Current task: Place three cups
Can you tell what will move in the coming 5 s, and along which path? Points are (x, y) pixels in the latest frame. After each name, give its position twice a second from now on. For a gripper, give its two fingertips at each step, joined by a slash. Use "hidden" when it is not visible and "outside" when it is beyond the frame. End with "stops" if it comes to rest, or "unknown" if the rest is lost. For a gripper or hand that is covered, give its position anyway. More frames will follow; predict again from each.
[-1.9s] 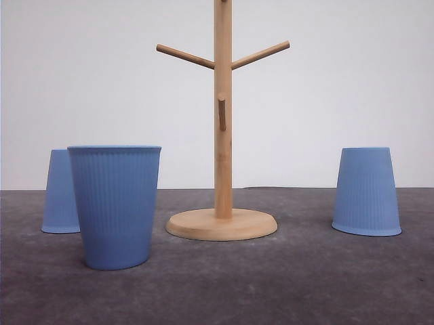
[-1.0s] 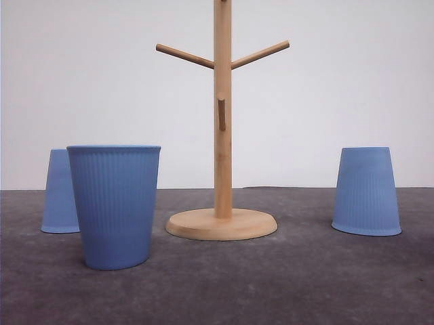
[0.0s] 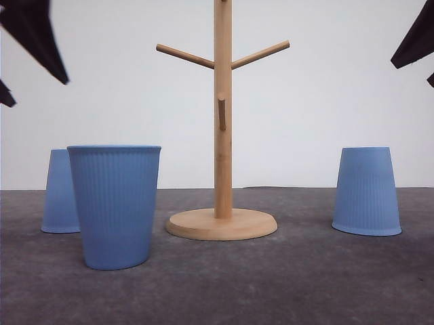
blue ribbed cup: (67, 192) (67, 189) (68, 156) (70, 123) (73, 92) (108, 56) (142, 49) (162, 65) (167, 71) stops
left gripper: (66, 83)/(14, 106) (105, 121)/(49, 134) (98, 101)/(45, 118) (91, 81)/(40, 102) (87, 62)/(39, 86) (113, 23)/(80, 60) (142, 16)/(117, 59) (163, 28)/(136, 78) (170, 24)/(136, 86) (139, 18)/(93, 76) (83, 51)/(31, 105)
right gripper: (394, 65)/(429, 83) (389, 60)/(424, 79) (388, 58)/(424, 77) (387, 56)/(423, 75) (386, 54)/(422, 73) (383, 51)/(419, 71) (380, 49)/(415, 70) (379, 49)/(413, 70) (379, 49)/(414, 70) (380, 50)/(415, 70) (389, 60)/(433, 81)

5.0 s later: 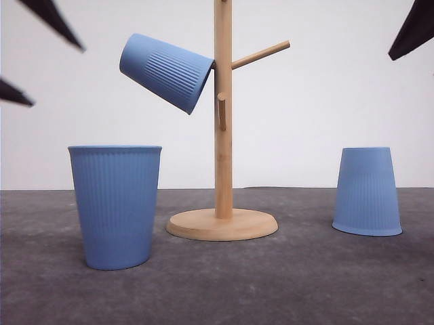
blue ribbed cup: (366, 192) (366, 192) (366, 184) (365, 126) (362, 28) (315, 47) (284, 61) (280, 66) stops
blue ribbed cup: (115, 205) (115, 205) (115, 205) (115, 205) (115, 205) (115, 205) (115, 205) (115, 205) (115, 205) (115, 205) (125, 198)
left gripper: (84, 50)/(33, 104) (66, 61)/(12, 110) (66, 61)/(11, 111) (65, 63)/(9, 111) (65, 62)/(10, 110) (66, 61)/(10, 109) (66, 61)/(10, 108) (66, 60)/(11, 109) (68, 59)/(13, 109) (71, 63)/(15, 116) (113, 125)/(56, 170)
right gripper: (391, 58)/(433, 79) (360, 105)/(418, 121) (331, 156)/(392, 162) (342, 108)/(394, 116) (360, 3)/(391, 31) (312, 17)/(339, 57) (280, 29)/(304, 76) (280, 37)/(304, 84) (292, 44)/(317, 92) (307, 47)/(333, 95) (350, 109)/(385, 160)

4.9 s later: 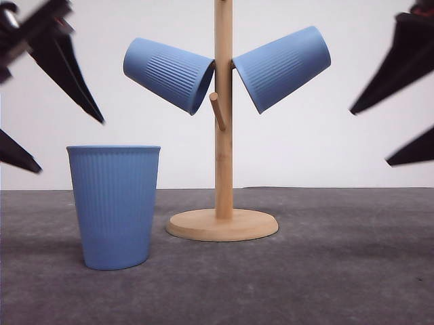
blue ribbed cup: (115, 205) (167, 172) (222, 74) (251, 40) (266, 43) (237, 55) (224, 88) (222, 112) (214, 124) (209, 128) (211, 128)
left gripper: (104, 123)/(40, 171) (152, 133)/(121, 167) (196, 69)/(184, 99) (200, 13)/(202, 77) (160, 1)/(162, 69) (77, 0)/(70, 43) (58, 0)/(46, 29) (58, 0)/(45, 26) (58, 0)/(44, 26) (56, 0)/(43, 27) (56, 0)/(40, 30)
right gripper: (352, 112)/(387, 162) (344, 100)/(374, 155) (283, 31)/(313, 117) (255, 2)/(268, 103) (274, 0)/(272, 107) (247, 0)/(232, 93) (222, 33)/(210, 114) (214, 61)/(205, 135) (200, 69)/(200, 141) (197, 66)/(211, 141) (283, 62)/(322, 126)

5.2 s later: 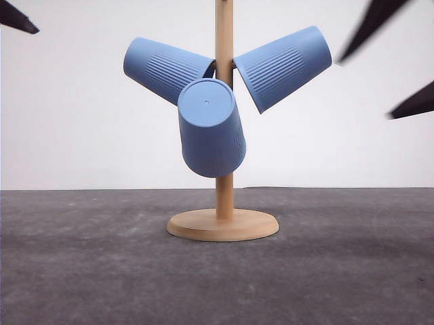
left gripper: (56, 0)/(38, 31) (54, 11)/(36, 24) (47, 16)/(39, 22) outside outside outside outside outside outside outside outside
right gripper: (338, 62)/(389, 116) (433, 76)/(431, 85) (433, 76)/(433, 83) (433, 76)/(433, 83) outside outside outside outside outside outside outside

